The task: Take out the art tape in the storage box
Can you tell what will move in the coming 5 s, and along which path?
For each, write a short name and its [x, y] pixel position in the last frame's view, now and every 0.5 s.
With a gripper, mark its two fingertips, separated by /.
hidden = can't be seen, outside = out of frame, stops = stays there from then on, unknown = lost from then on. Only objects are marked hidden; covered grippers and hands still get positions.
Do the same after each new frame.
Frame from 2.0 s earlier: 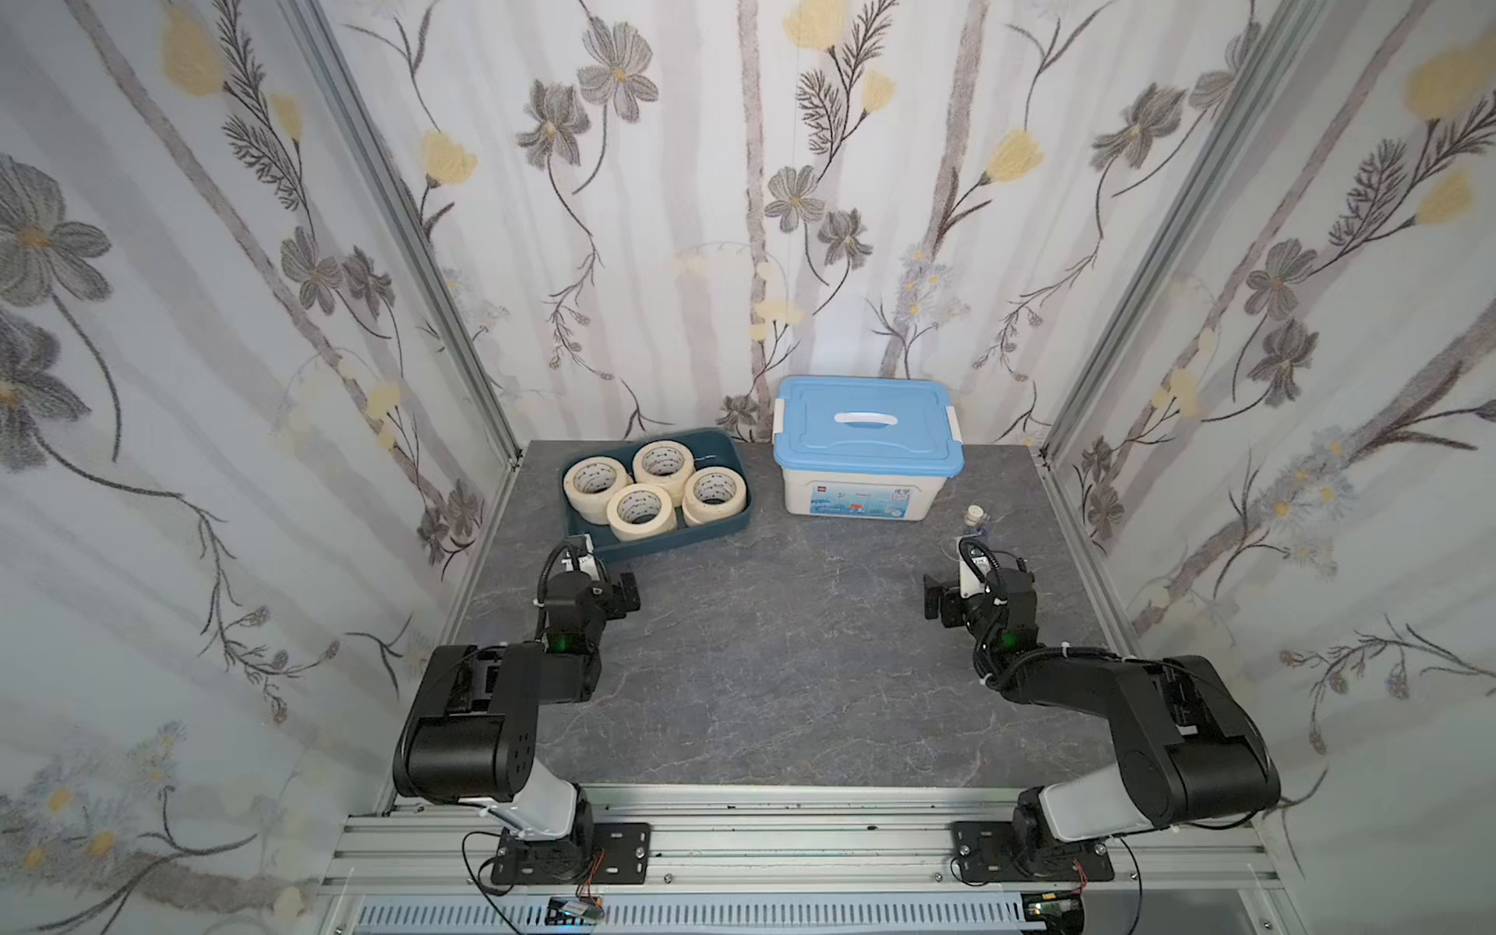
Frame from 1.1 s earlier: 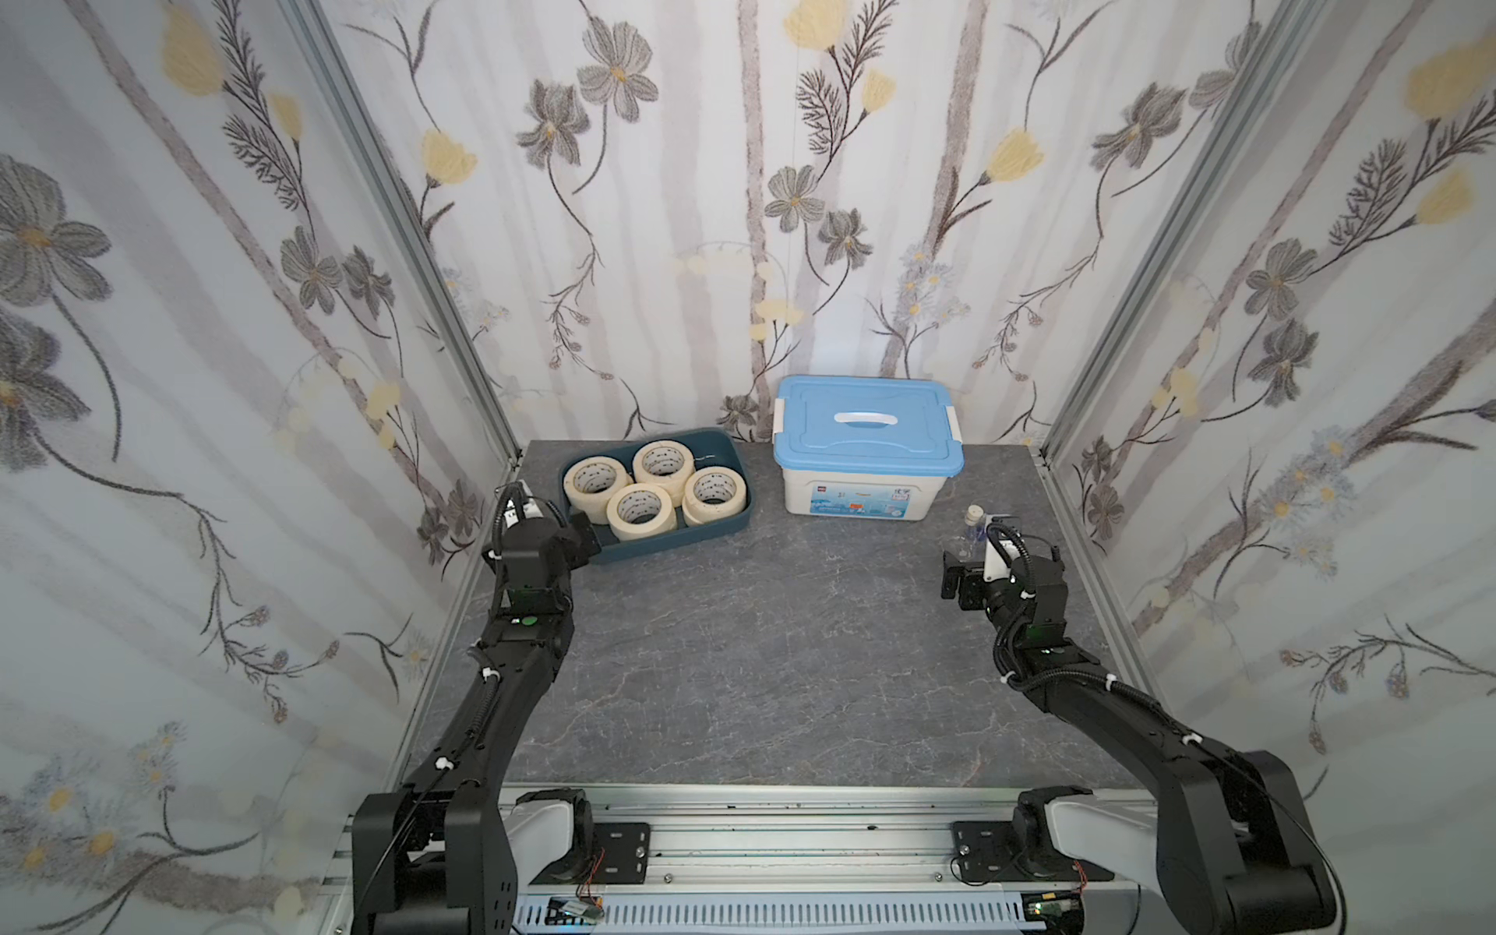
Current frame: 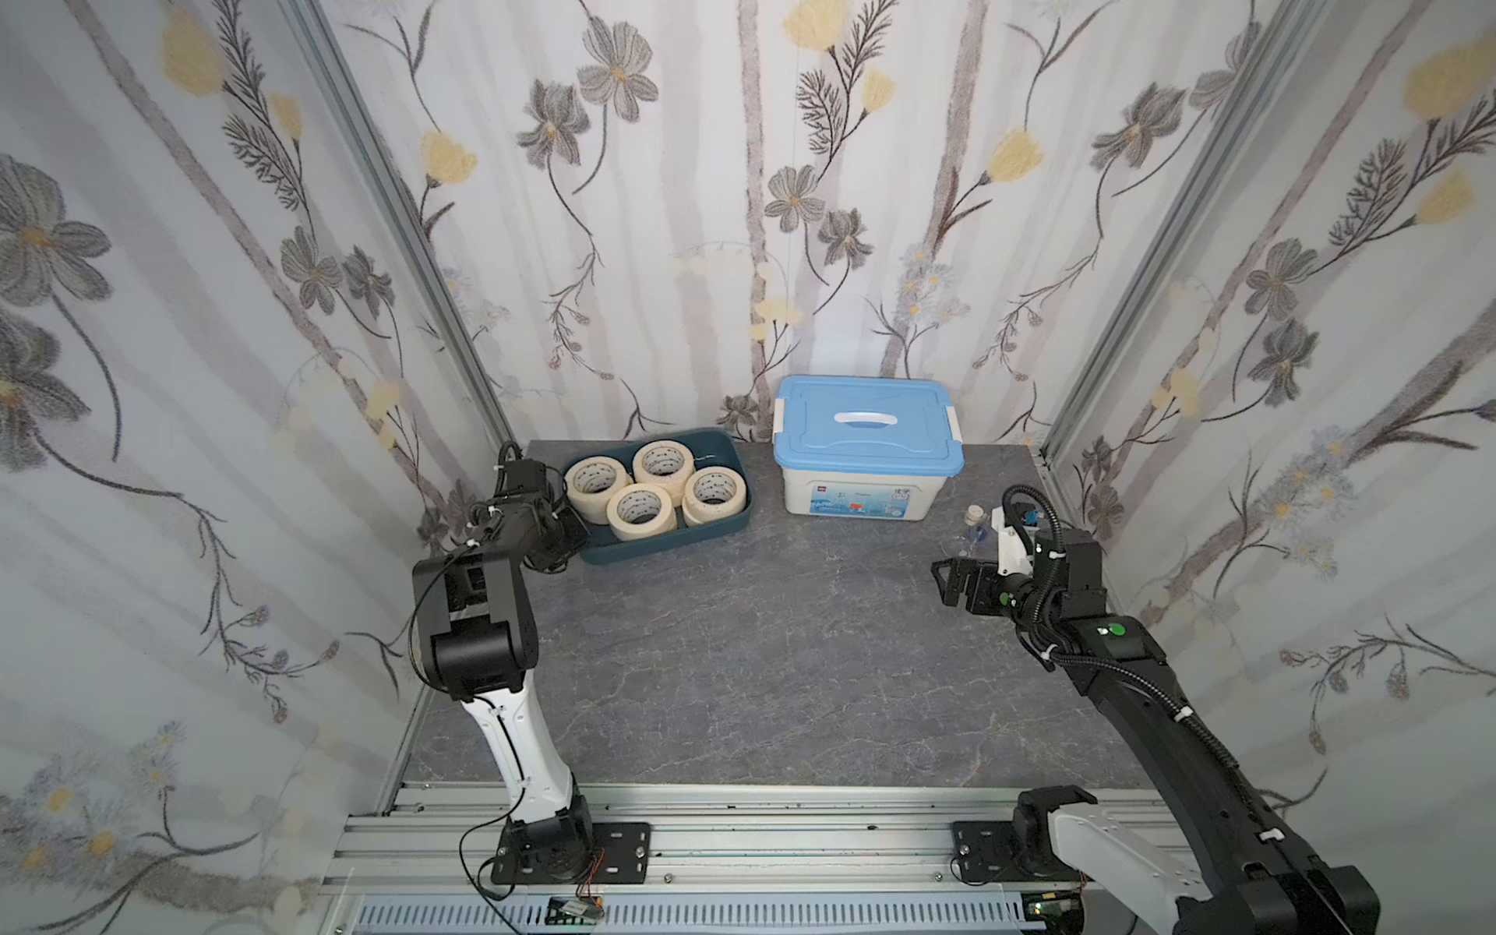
teal plastic tray: [657, 493] [659, 513] [687, 542] [726, 561] [785, 558] [806, 554] stops
cream masking tape roll: [640, 510] [642, 529] [669, 558] [702, 577] [759, 575] [783, 568] [783, 568] [783, 568] [783, 568] [778, 564] [745, 565]
cream masking tape roll: [643, 519] [647, 538] [672, 568] [707, 586] [761, 584] [783, 577] stops
cream masking tape roll: [715, 491] [717, 508] [749, 546] [789, 575] [845, 577] [865, 575] stops
cream masking tape roll: [711, 503] [714, 520] [744, 556] [784, 585] [838, 587] [858, 584] stops
stack of cream tape rolls: [598, 489] [598, 506] [627, 530] [667, 542] [726, 537] [750, 528] stops
stack of cream tape rolls: [664, 470] [666, 485] [696, 515] [740, 535] [796, 535] [820, 533] stops
left gripper: [575, 533]/[580, 549] [575, 549]/[582, 557] [599, 572]/[606, 579] [634, 586]/[641, 591] [691, 581]/[698, 586] [715, 564]/[720, 579] [752, 540]/[753, 571] [771, 548]/[763, 577] [764, 561]/[752, 575] [757, 560]/[746, 571] [726, 563]/[714, 573]

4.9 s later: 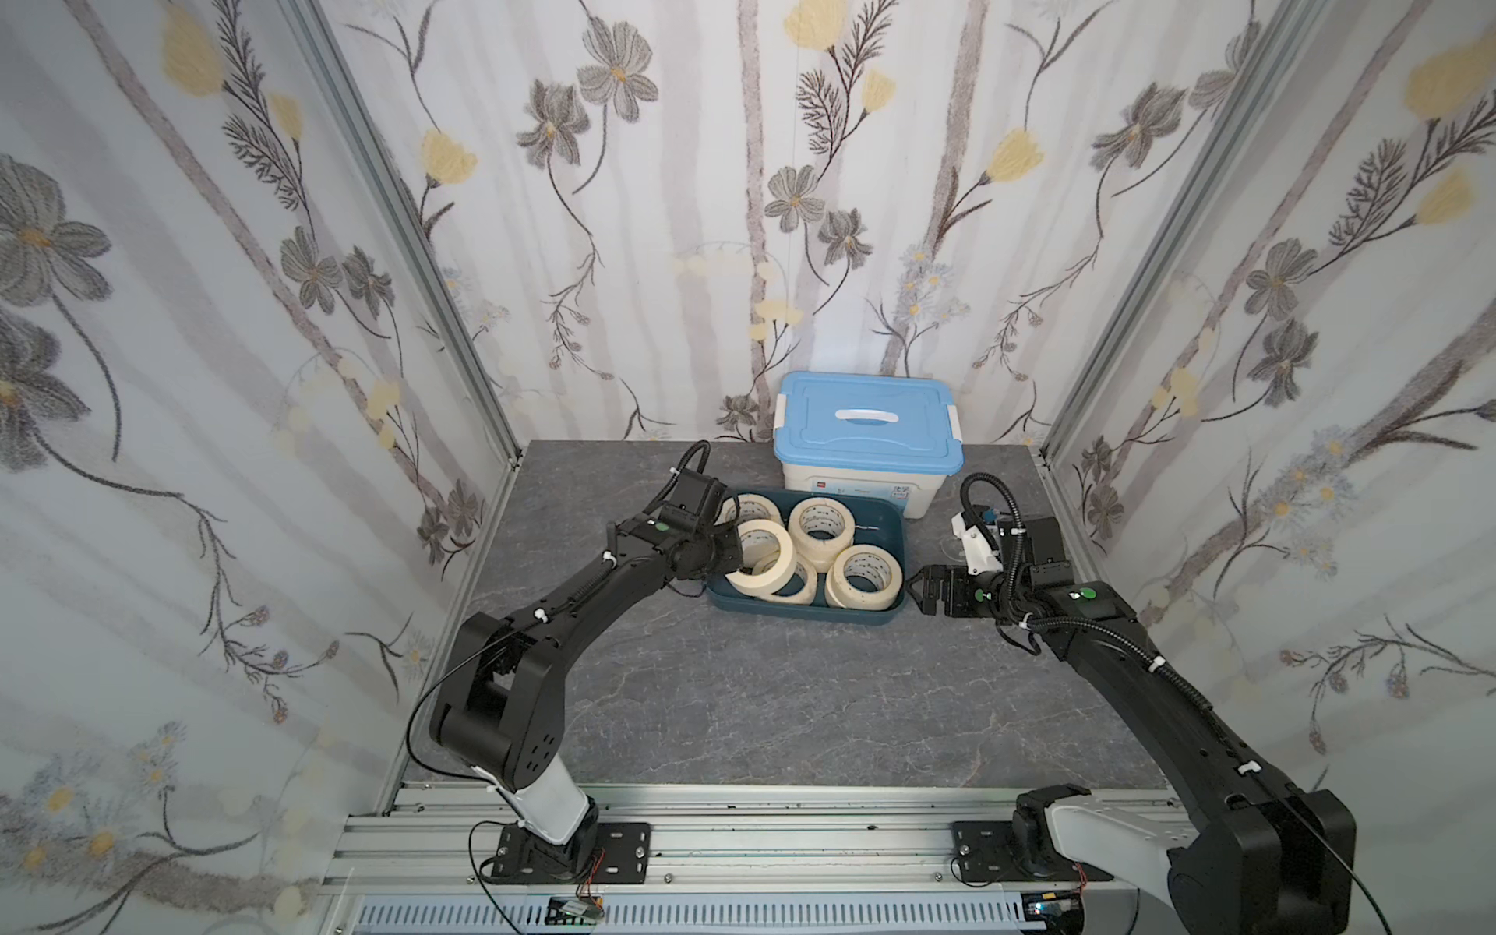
cream masking tape roll: [757, 556] [694, 601] [659, 629] stops
left gripper: [739, 554]/[727, 563] [676, 601]/[664, 610] [643, 629]/[631, 638] [645, 634]/[633, 643] [649, 632]/[635, 647] [656, 597]/[656, 625] [677, 555]/[683, 591] [732, 535]/[734, 573] [761, 544]/[759, 574] [770, 558]/[759, 581] [766, 570]/[753, 583]

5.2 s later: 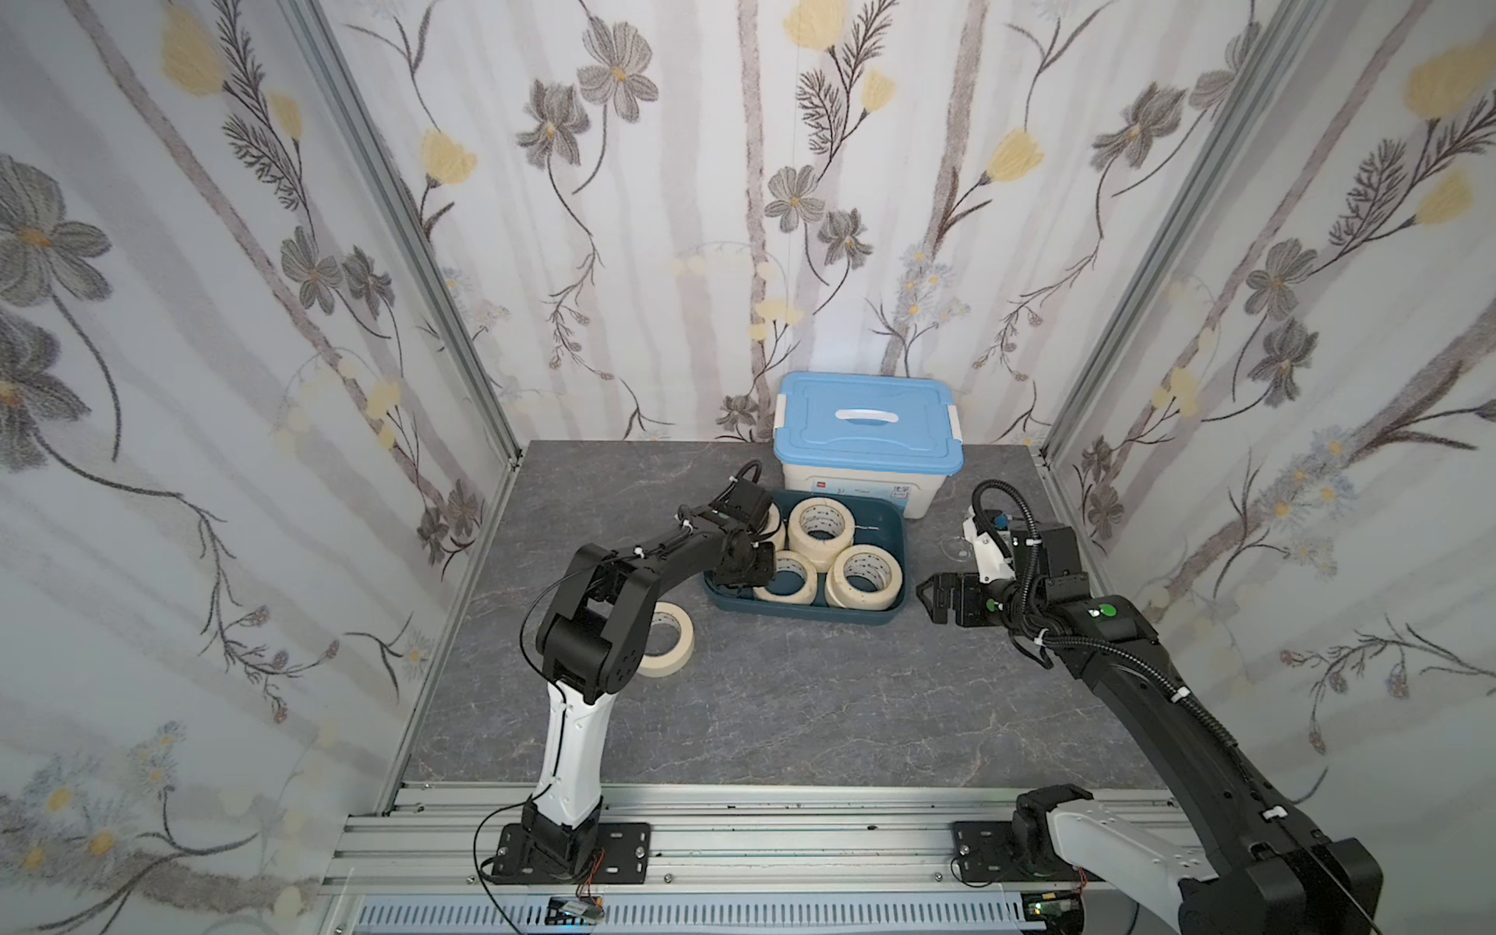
cream masking tape roll: [783, 577] [785, 575] [785, 567] [778, 565] [755, 597] [738, 634] stops
left gripper: [764, 573]/[753, 582] [767, 568]/[755, 577] [766, 562]/[755, 571] [759, 562]/[747, 572] [736, 592]/[722, 601] [719, 626]/[707, 636] [716, 640]/[702, 649] [721, 635]/[709, 644] [727, 633]/[713, 645] [731, 629]/[713, 647] [732, 607]/[722, 632]

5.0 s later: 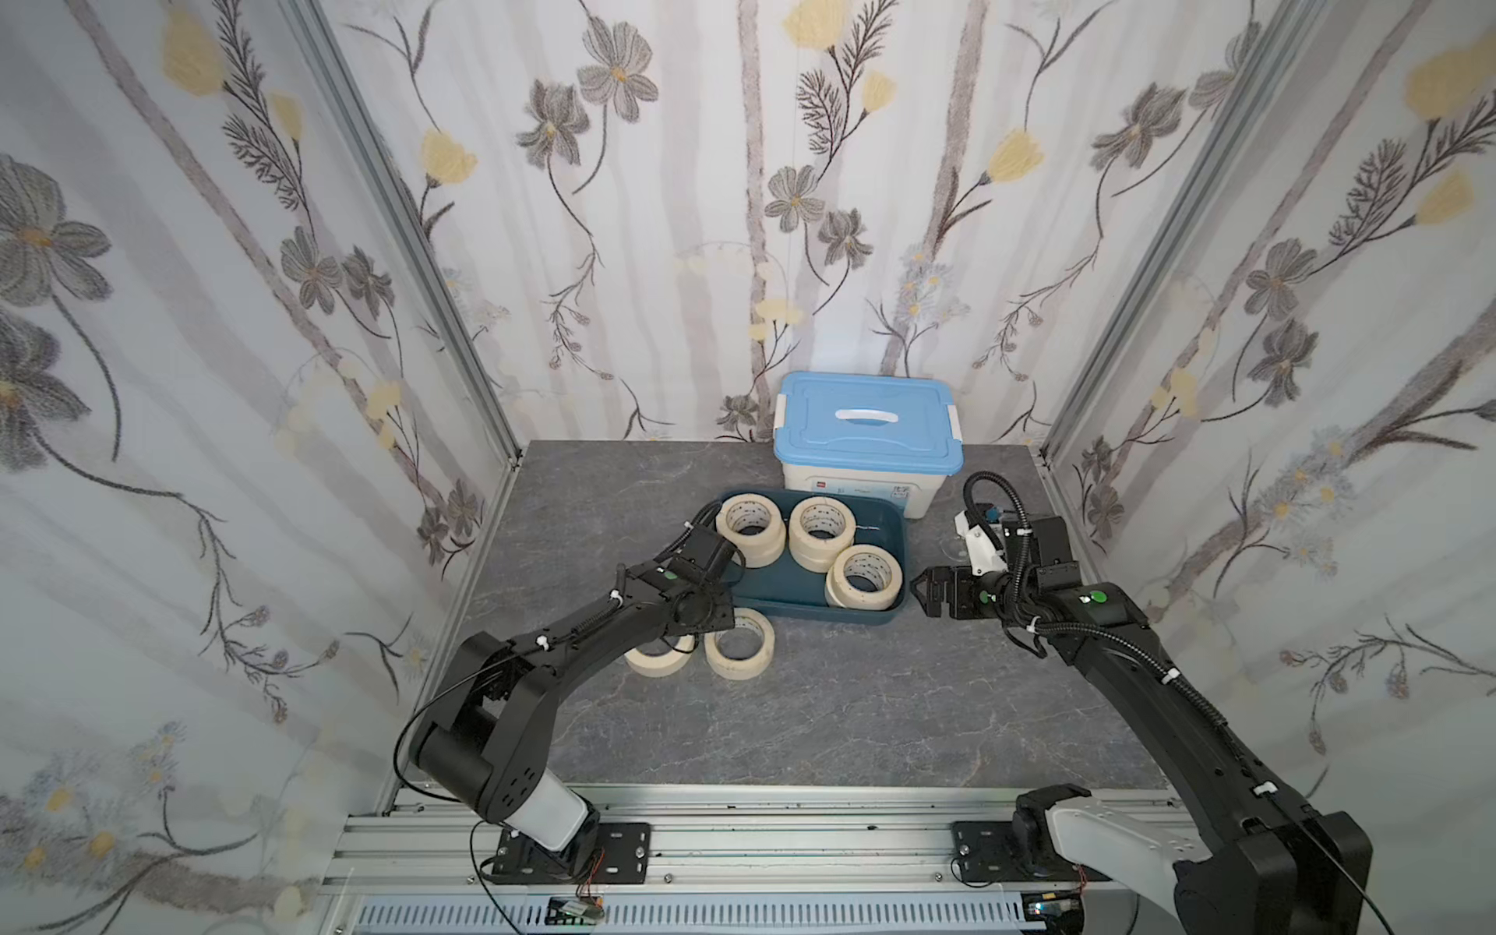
cream masking tape roll: [865, 575] [865, 575] [865, 575] [865, 575] [865, 575] [865, 575] [865, 575] [865, 575] [866, 579] [849, 611] [823, 654]
left gripper: [732, 605]/[722, 631] [716, 586]/[718, 621] [706, 582]/[708, 622] [700, 584]/[699, 633] [704, 591]/[701, 641] stops
right gripper: [912, 577]/[926, 615] [874, 578]/[890, 610] [842, 573]/[858, 600] [836, 575]/[850, 599] [835, 578]/[848, 600] [837, 580]/[846, 598] [838, 581]/[844, 597] [837, 582]/[843, 597] [839, 586]/[843, 600] [824, 619]/[826, 633] [797, 664]/[799, 678]

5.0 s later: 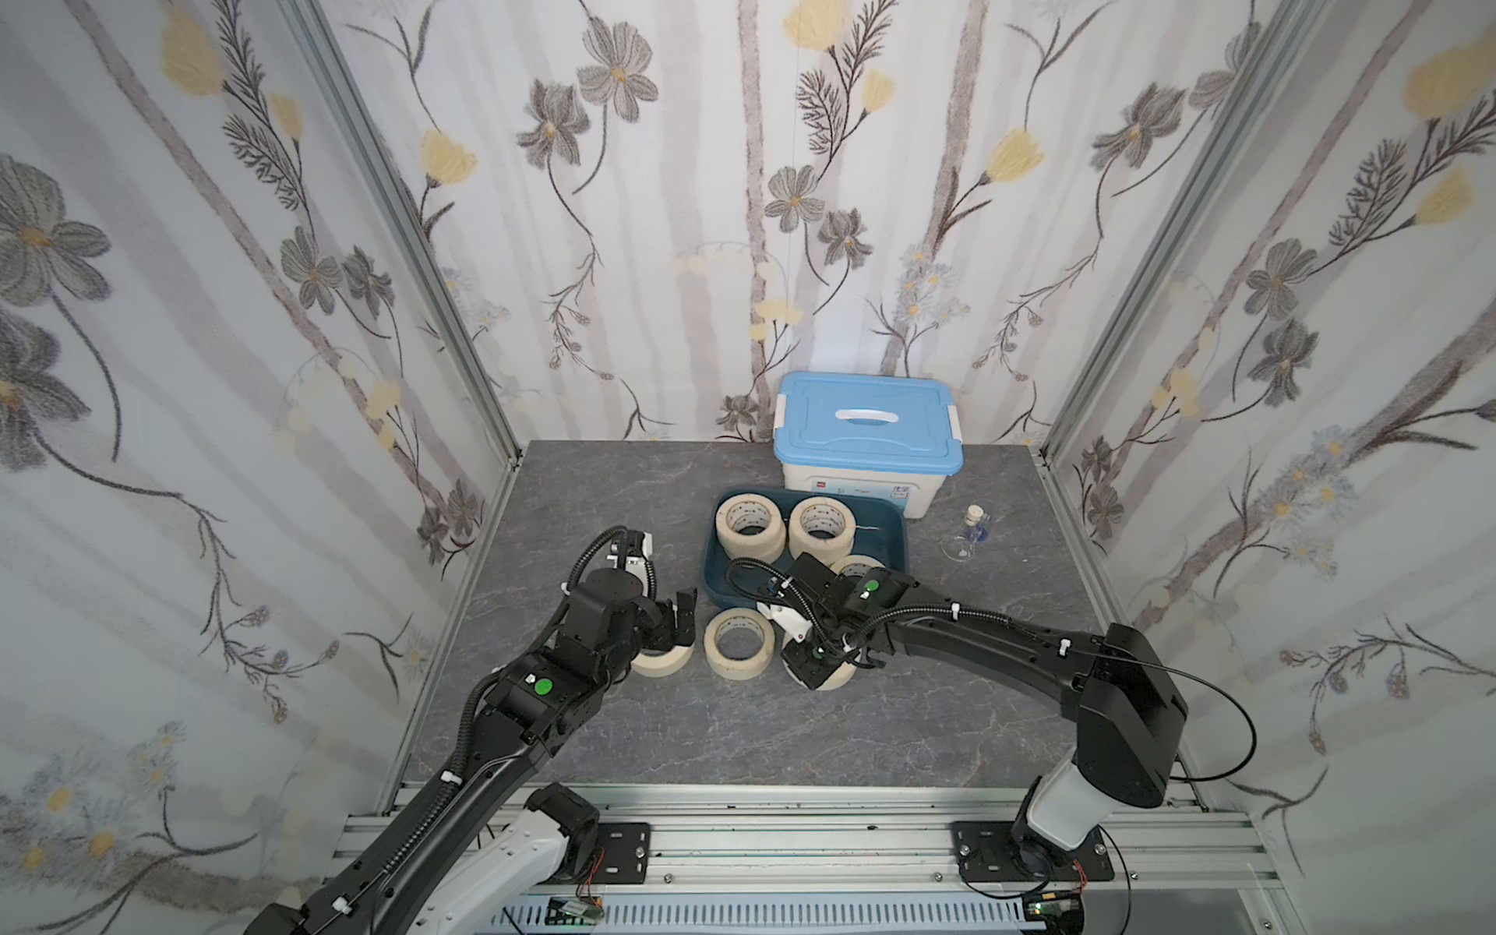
cream masking tape roll: [858, 584] [858, 584] [858, 584] [858, 584] [858, 584] [858, 584] [858, 584] [858, 584] [860, 583] [870, 578] [888, 580]
right gripper: [797, 664]/[799, 678] [797, 662]/[799, 676] [797, 660]/[802, 676] [797, 650]/[809, 671] [800, 626]/[816, 652] [812, 586]/[828, 611] [815, 576]/[830, 596] [823, 581]/[832, 596] [833, 583]/[830, 595] [840, 582]/[838, 593] [860, 589]/[858, 601]

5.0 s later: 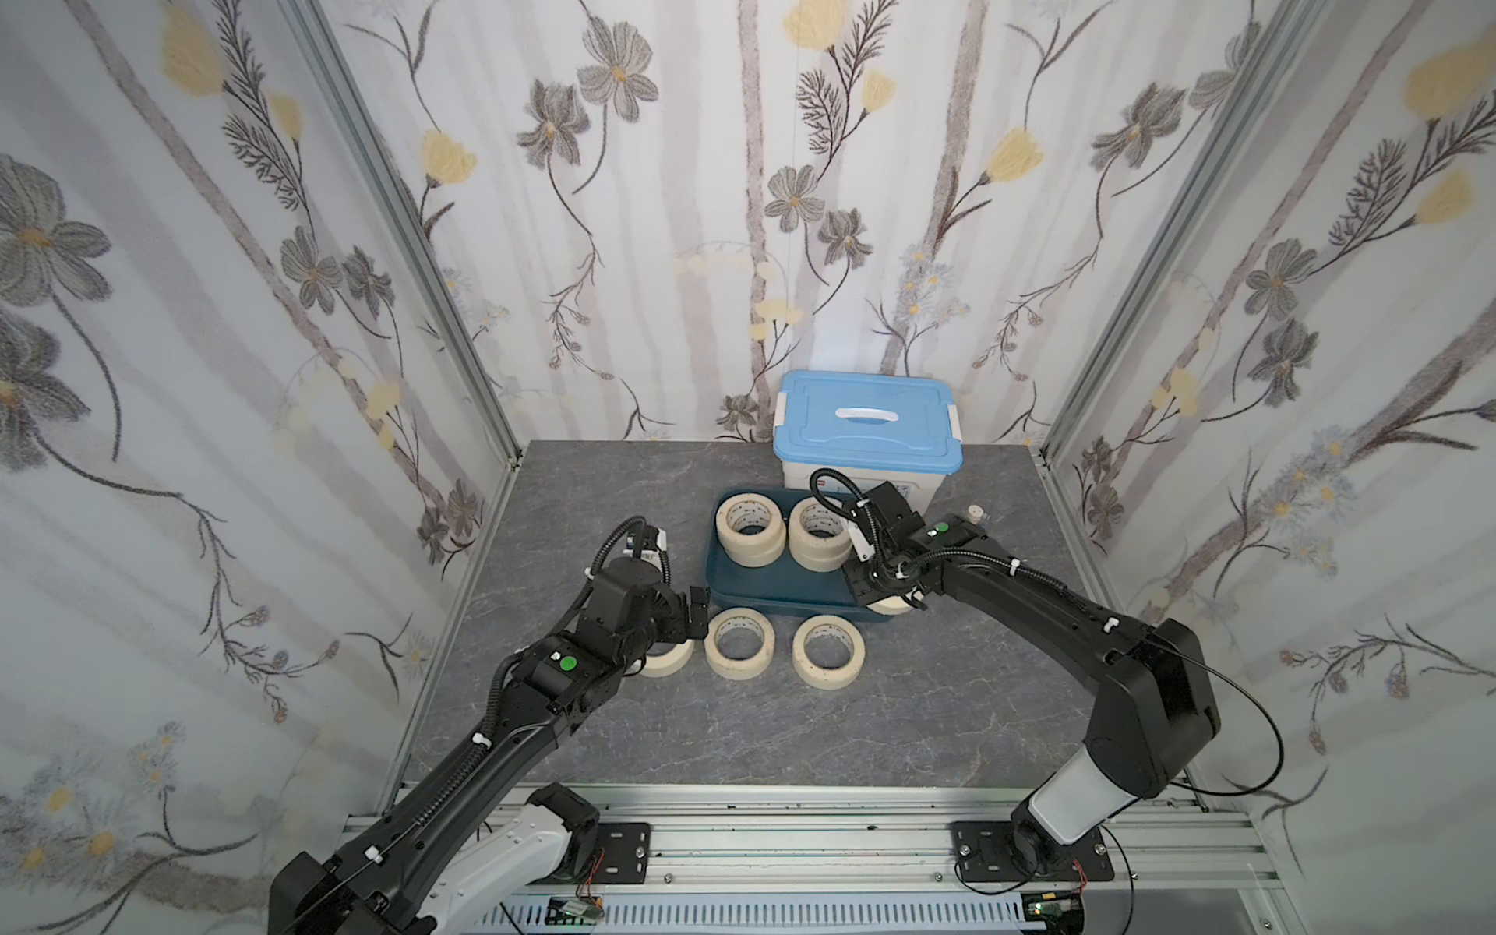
cream masking tape roll: [888, 580] [916, 612] [930, 648] [924, 653] stops
left gripper: [708, 589]/[706, 636] [711, 584]/[709, 633] [713, 584]/[711, 633] [713, 584]/[711, 633] [714, 583]/[712, 632] [718, 581]/[715, 629] [726, 575]/[723, 621] [750, 552]/[745, 594] [772, 520]/[764, 559] [788, 504]/[776, 535] [790, 507]/[776, 535]
right gripper: [860, 589]/[858, 601] [888, 620]/[886, 632] [902, 655]/[900, 667] [898, 659]/[895, 671] [893, 659]/[893, 672] [889, 654]/[893, 670] [887, 646]/[895, 667] [889, 633]/[902, 661] [894, 625]/[908, 659] [904, 630]/[921, 665] [909, 633]/[926, 669]

